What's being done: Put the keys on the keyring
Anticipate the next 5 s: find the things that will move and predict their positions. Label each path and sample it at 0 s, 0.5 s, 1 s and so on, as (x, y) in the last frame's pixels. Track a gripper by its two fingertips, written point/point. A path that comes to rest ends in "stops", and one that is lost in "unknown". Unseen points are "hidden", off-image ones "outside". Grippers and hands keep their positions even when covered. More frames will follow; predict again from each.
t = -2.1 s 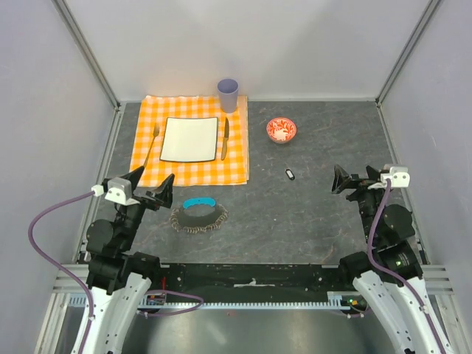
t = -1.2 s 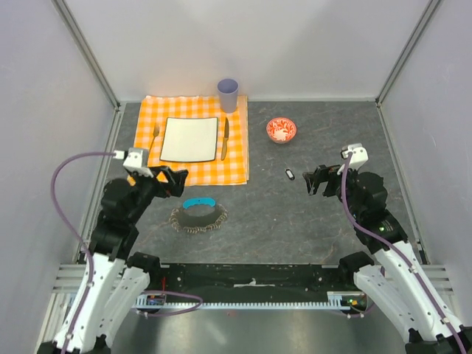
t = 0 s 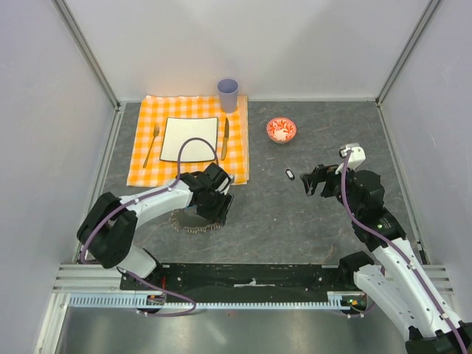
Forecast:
metal keyring holder with blue handle: (198, 215) (202, 216) (215, 213) (215, 213) (215, 214) (217, 213) (215, 215) (218, 213) (220, 211) stops
robot's left gripper: (210, 219)/(223, 224) (222, 222)/(225, 222) (236, 207)/(240, 208) (234, 206)/(239, 208) (234, 210)/(238, 212) (238, 210)/(238, 210) (233, 211)/(233, 211) (237, 203)/(237, 203) stops
robot's right gripper: (302, 175)/(326, 170) (302, 175)/(325, 171) (301, 176)/(324, 171) (299, 177)/(322, 172) (299, 177)/(322, 172) (297, 179)/(319, 173) (281, 192)/(298, 185) (263, 206)/(274, 198) (250, 211)/(254, 204) (245, 204)/(247, 198) (241, 201)/(242, 196)

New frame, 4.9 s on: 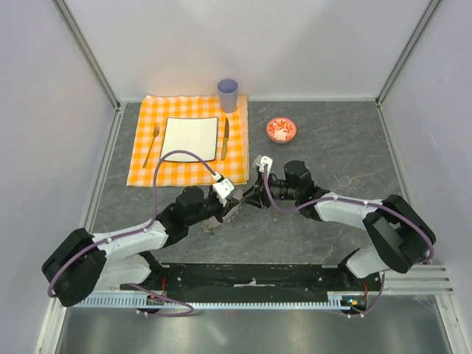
metal keyring holder with blue handle: (223, 209) (223, 208) (230, 206) (237, 203) (239, 201) (239, 201) (238, 201) (238, 203) (238, 205) stops
small silver key: (212, 233) (211, 234) (228, 231) (245, 227) (244, 224) (240, 224) (237, 224) (240, 226) (242, 228) stops
robot's left gripper: (239, 201)/(239, 201) (238, 199)/(238, 199) (218, 183)/(227, 191) (224, 186)/(232, 195) (230, 188)/(237, 197) (226, 182)/(233, 191) (229, 185)/(235, 194) (234, 190)/(236, 195) (235, 193)/(237, 197) (237, 195)/(237, 195) (237, 197)/(237, 197)
robot's right gripper: (241, 200)/(243, 195) (241, 200)/(241, 200) (238, 189)/(238, 189) (237, 187)/(237, 187) (237, 189)/(237, 189) (237, 190)/(237, 190) (237, 190)/(237, 190) (237, 191)/(237, 191) (238, 193)/(238, 193) (238, 194)/(238, 194) (240, 198)/(240, 196)

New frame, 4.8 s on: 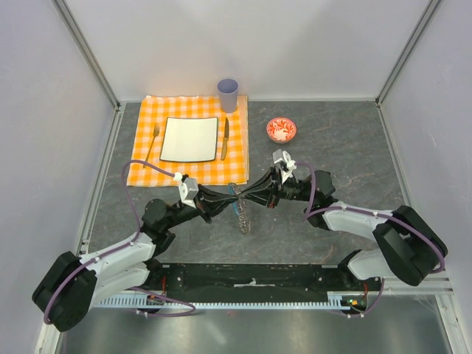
metal keyring holder with blue handle: (238, 208) (240, 209) (242, 209) (240, 208) (240, 210) (240, 211) (238, 210) (232, 205) stops
small silver key: (246, 230) (242, 229) (239, 229) (231, 232) (236, 234) (241, 235) (234, 234) (233, 230) stops
robot's left gripper: (237, 196)/(237, 196) (238, 198)/(238, 198) (239, 199)/(239, 199) (237, 194)/(239, 201) (239, 198)/(240, 203) (240, 200)/(240, 200) (237, 200)/(237, 200) (230, 193)/(230, 193) stops
robot's right gripper: (239, 195)/(239, 195) (242, 198)/(243, 197) (243, 199)/(243, 199) (241, 197)/(241, 197) (241, 199)/(241, 199) (241, 200)/(241, 200) (245, 202)/(246, 196) (271, 171)/(283, 163) (291, 168)/(297, 165) (290, 169)/(294, 168) (289, 170)/(292, 169)

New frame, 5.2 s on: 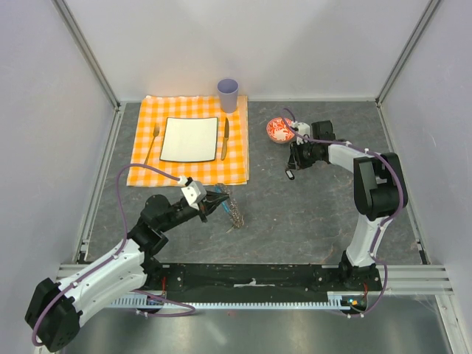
metal keyring holder with blue handle: (230, 205) (230, 206) (230, 206) (231, 206) (234, 206) (242, 207) (241, 209) (242, 211) stops
key with black tag: (290, 174) (290, 175) (290, 175) (290, 175) (272, 169) (273, 186) (260, 201) (255, 203) (252, 206) stops
small silver key: (232, 229) (232, 229) (232, 229) (232, 229) (234, 229) (239, 231) (240, 232) (238, 232) (242, 236) (238, 233) (238, 233)
robot's left gripper: (228, 195)/(228, 195) (229, 195)/(229, 195) (229, 196)/(229, 196) (229, 196)/(229, 196) (233, 196)/(233, 196) (241, 197)/(241, 197) (239, 201)/(239, 201) stops
robot's right gripper: (288, 168)/(291, 167) (288, 169)/(291, 168) (288, 168)/(289, 168) (287, 169)/(287, 169) (276, 161)/(276, 161) (273, 181)/(273, 181) (259, 197)/(259, 197) (254, 198)/(254, 198) (252, 201)/(252, 201) stops

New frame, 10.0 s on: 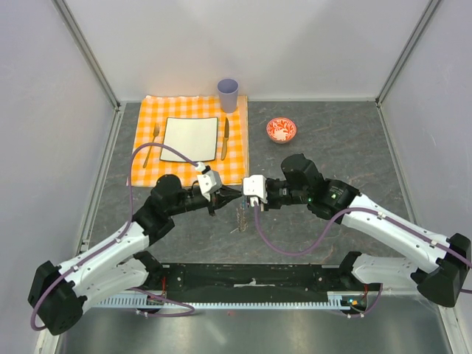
robot's right gripper: (248, 197)/(248, 197) (243, 204)/(243, 204) (244, 205)/(244, 200) (250, 187)/(252, 180) (243, 191)/(244, 186) (243, 192)/(243, 190) (243, 194)/(242, 192) (242, 195)/(242, 192) (242, 197)/(242, 193) stops

